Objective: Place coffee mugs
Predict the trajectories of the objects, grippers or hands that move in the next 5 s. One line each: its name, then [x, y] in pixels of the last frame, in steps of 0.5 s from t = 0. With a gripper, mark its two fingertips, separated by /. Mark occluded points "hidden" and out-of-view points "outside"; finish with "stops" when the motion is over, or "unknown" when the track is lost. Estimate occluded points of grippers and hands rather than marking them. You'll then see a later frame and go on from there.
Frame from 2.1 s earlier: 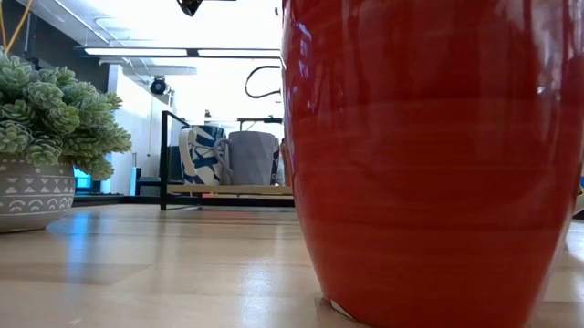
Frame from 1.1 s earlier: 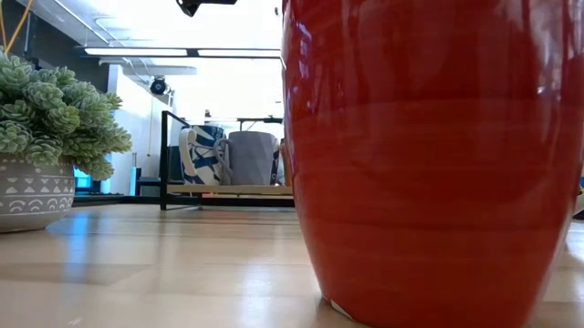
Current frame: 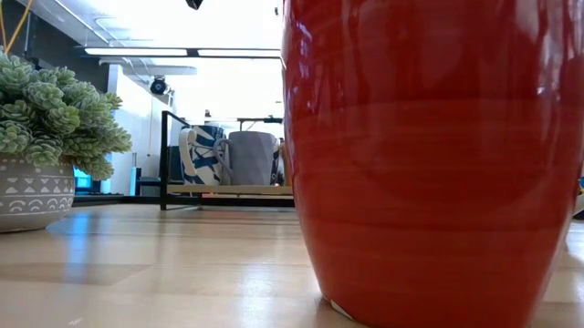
left gripper: outside outside outside outside [272, 37]/[269, 60] [275, 27]/[272, 59] [275, 16]/[275, 46] [275, 5]/[278, 34] [275, 3]/[278, 32] [275, 3]/[278, 32] [263, 17]/[267, 48]

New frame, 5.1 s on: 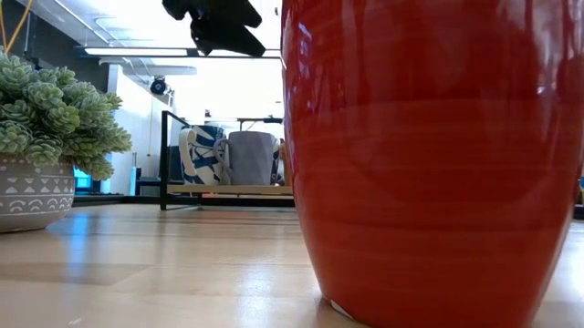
left gripper: [260, 21]/[264, 52] [240, 22]/[245, 57] [210, 22]/[219, 57] [196, 33]/[208, 64] [200, 31]/[210, 63] [200, 30]/[210, 62] [201, 29]/[211, 62] [203, 27]/[213, 60] stops

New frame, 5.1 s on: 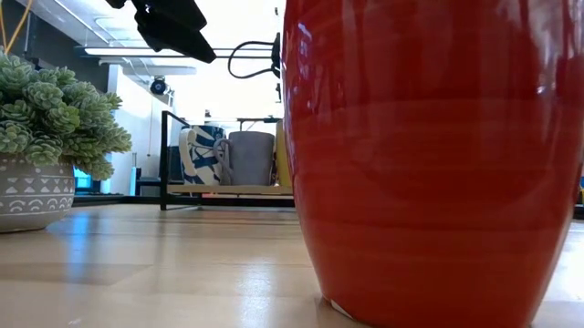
left gripper: [205, 24]/[214, 58] [205, 24]/[214, 58] [205, 24]/[214, 58] [204, 24]/[214, 58] [204, 24]/[214, 58] [203, 24]/[214, 58] [203, 24]/[214, 58] [203, 24]/[214, 58] [202, 24]/[214, 58] [209, 18]/[220, 54] [217, 11]/[227, 48]
right gripper: [305, 133]/[321, 133] [302, 116]/[322, 116] [300, 99]/[324, 99] [297, 82]/[325, 82] [297, 86]/[325, 86] [297, 91]/[324, 91] [296, 96]/[323, 96] [296, 98]/[323, 98] outside outside outside

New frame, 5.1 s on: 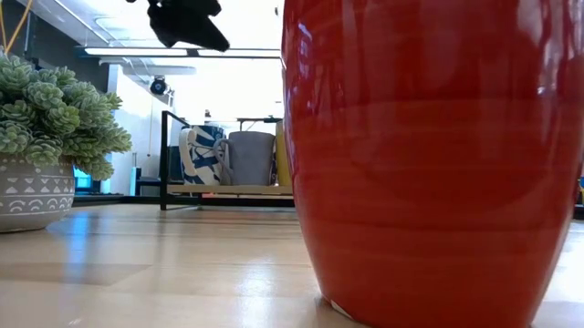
red mug: [433, 146] [433, 146] [433, 146] [433, 146] [433, 146] [433, 146] [431, 146] [424, 134] [425, 76] [421, 35] [402, 67]
left gripper: [219, 10]/[228, 47] [268, 0]/[271, 11] outside outside outside [357, 6]/[318, 29] [362, 35]/[318, 72] [368, 41]/[335, 72] [362, 21]/[342, 45] [357, 11]/[348, 29] [354, 45]/[345, 57]
right gripper: outside outside outside outside outside outside outside outside outside [504, 56]/[507, 72] [487, 56]/[489, 70]

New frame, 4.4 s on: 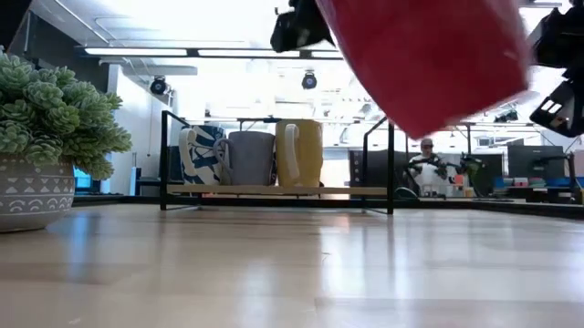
red mug: [425, 29] [406, 61] [386, 92] [367, 124] [377, 78] [354, 74] [336, 74] [332, 69] [344, 54] [355, 41] [359, 38]
left gripper: [358, 5]/[349, 23] [355, 38]/[346, 52] [352, 72]/[343, 80] [349, 106]/[340, 109] [358, 63]/[350, 68] [338, 60]/[330, 65] [324, 62]/[316, 65] [322, 54]/[315, 58] [334, 39]/[327, 44] [345, 27]/[338, 31] [349, 24]/[342, 28]
right gripper: [507, 56]/[511, 73] [491, 56]/[492, 71] [474, 56]/[474, 69] [457, 56]/[455, 67] [438, 44]/[436, 55] [407, 27]/[408, 39] [384, 40]/[393, 47] [373, 52]/[397, 59] [374, 45]/[392, 55] [375, 38]/[389, 51] [377, 30]/[391, 44]

